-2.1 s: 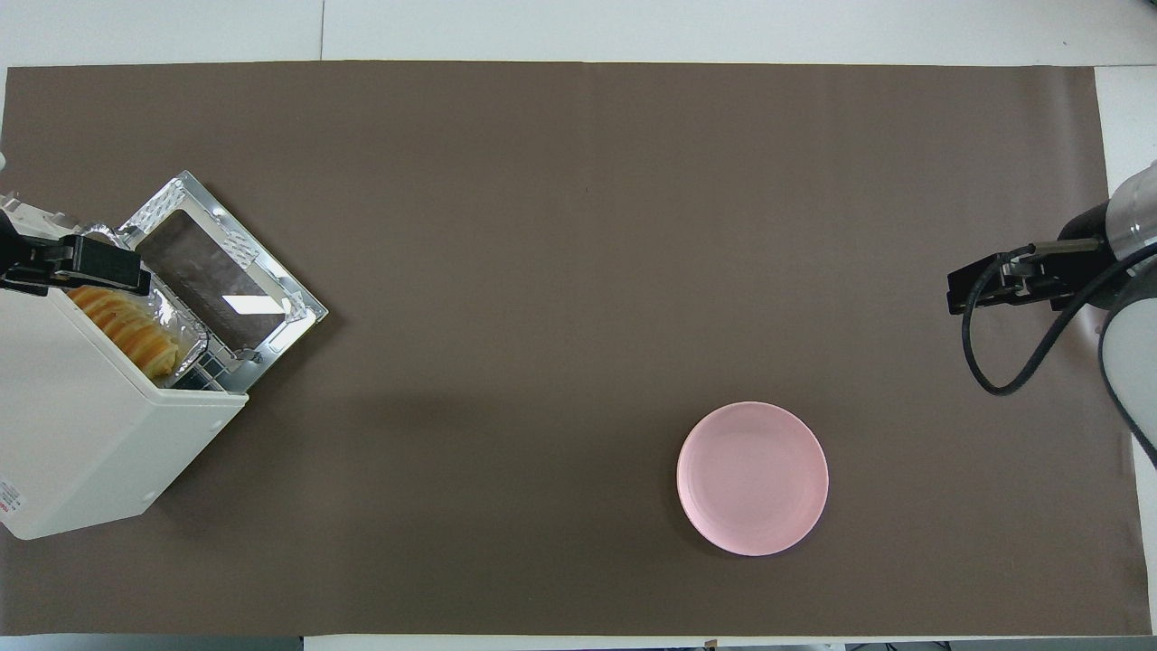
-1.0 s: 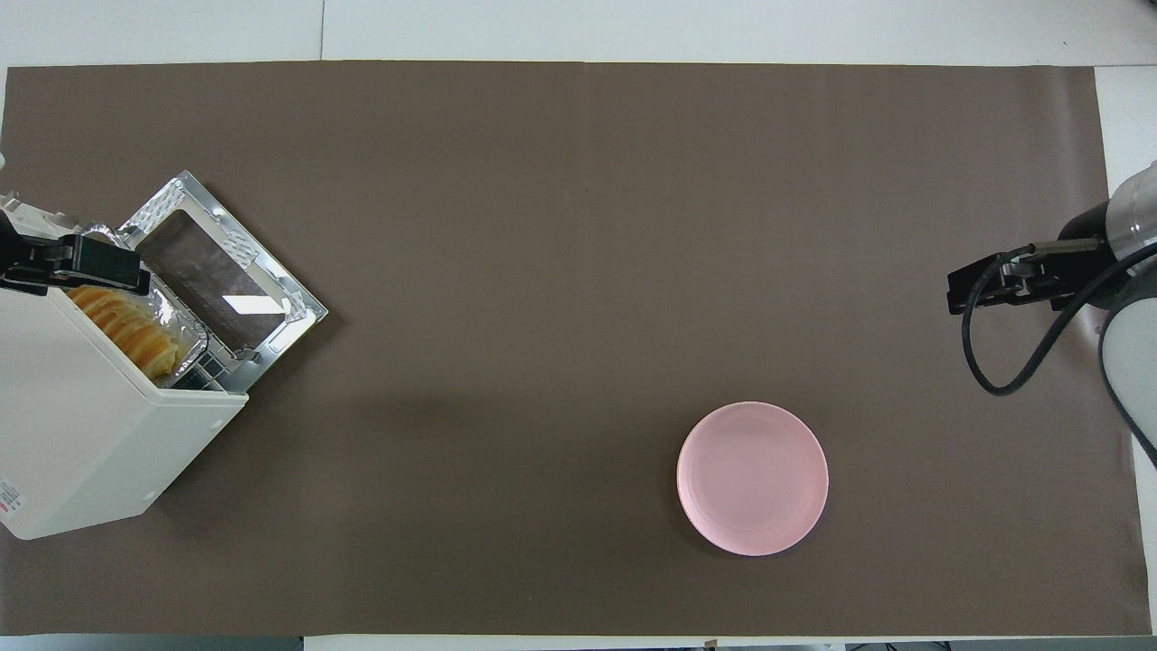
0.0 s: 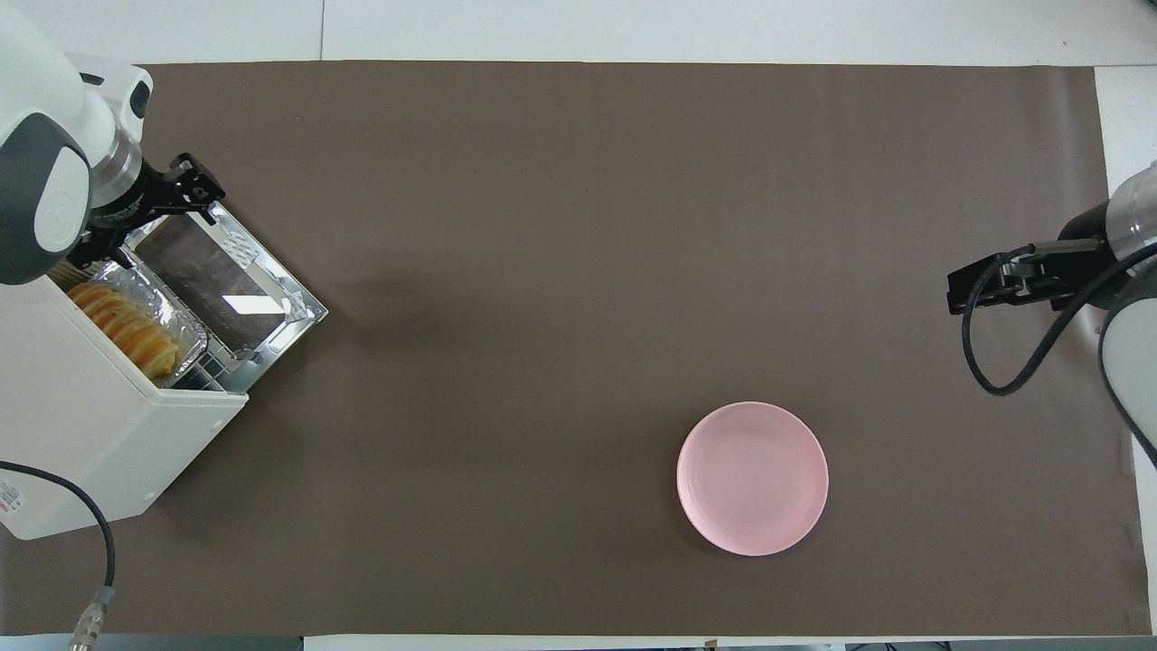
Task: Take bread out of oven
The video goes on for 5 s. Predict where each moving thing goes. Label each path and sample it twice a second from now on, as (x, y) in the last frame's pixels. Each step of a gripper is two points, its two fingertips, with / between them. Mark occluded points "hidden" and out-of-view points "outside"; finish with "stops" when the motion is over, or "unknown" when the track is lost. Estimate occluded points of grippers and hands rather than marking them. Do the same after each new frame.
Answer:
foil tray: (127, 311) (127, 311) (127, 311) (133, 308) (168, 290) (261, 244) (491, 270) (551, 320) (555, 332) stops
golden bread roll: (123, 325) (123, 325) (123, 325) (130, 322) (165, 301) (259, 249) (485, 272) (544, 320) (547, 331) stops
robot's left gripper: (199, 215)/(122, 256) (189, 217)/(123, 264) (201, 240)/(141, 285) (213, 257)/(160, 299) (192, 269)/(186, 273) (311, 205)/(310, 205) (530, 279)/(528, 279) (589, 324)/(588, 324) (617, 335)/(582, 332) (549, 264)/(473, 275) (271, 240)/(177, 263)
robot's right gripper: (1051, 300)/(955, 304) (1051, 300)/(955, 304) (1051, 300)/(955, 304) (1051, 300)/(955, 304) (1051, 300)/(955, 304) (1051, 300)/(955, 304) (1051, 300)/(955, 304) (1051, 300)/(955, 304) (1051, 300)/(955, 304) (1053, 300)/(956, 304) (1006, 303)/(913, 313)

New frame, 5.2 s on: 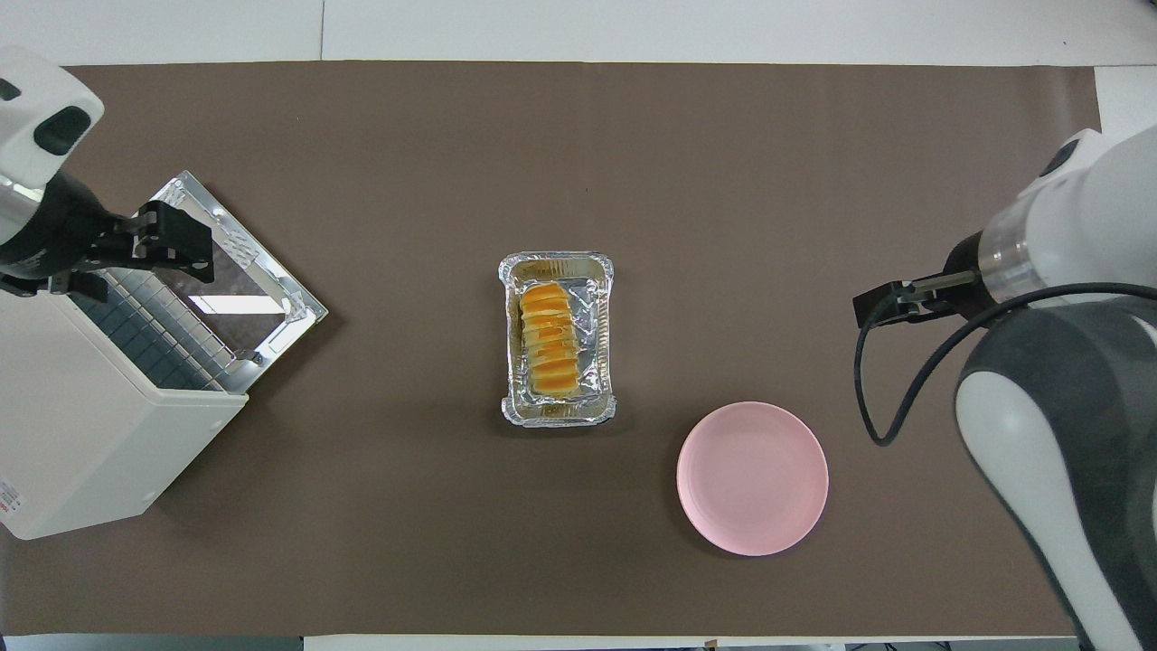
foil tray: (557, 340) (557, 340) (557, 340) (557, 340) (557, 340) (619, 322) (703, 299) (774, 280) (765, 291) stops
golden bread roll: (550, 338) (550, 338) (550, 338) (550, 338) (550, 338) (609, 322) (690, 301) (758, 284) (748, 293) stops
robot's left gripper: (202, 270)/(102, 290) (131, 361)/(22, 372) (138, 349)/(31, 352) (144, 358)/(40, 359) stops
robot's right gripper: (955, 305)/(865, 318) (758, 299)/(681, 309) (673, 321)/(603, 319) (633, 338)/(572, 328) (616, 356)/(584, 349) (601, 350)/(600, 350) (719, 285)/(718, 285) (812, 304)/(811, 303) (818, 304)/(793, 299) (803, 281)/(740, 274) (791, 298)/(737, 289)

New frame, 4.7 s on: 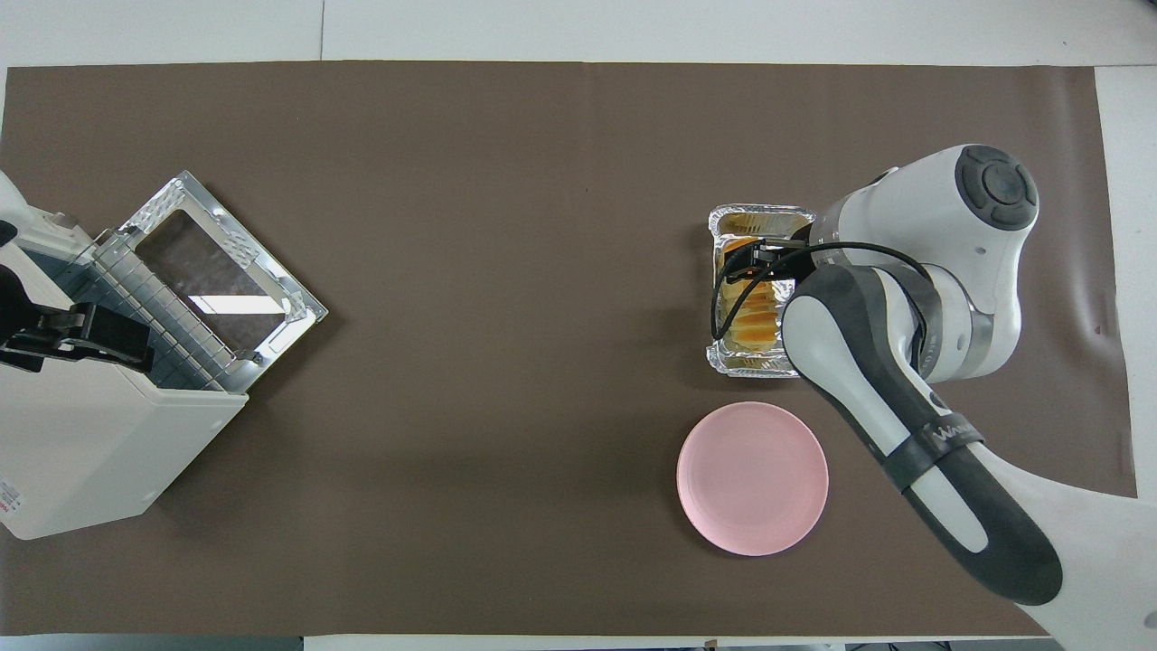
golden bread roll: (748, 293) (748, 293) (752, 290) (768, 366) (771, 447) (762, 482) stops
robot's right gripper: (792, 288)/(732, 280) (778, 301)/(743, 296) (763, 296)/(758, 296) (795, 332)/(791, 332) (775, 466)/(770, 466) (770, 489)/(766, 488) (781, 486)/(748, 483) (874, 389)/(795, 383) (1021, 299)/(926, 307) (1064, 303)/(966, 308) (1078, 305)/(978, 309)

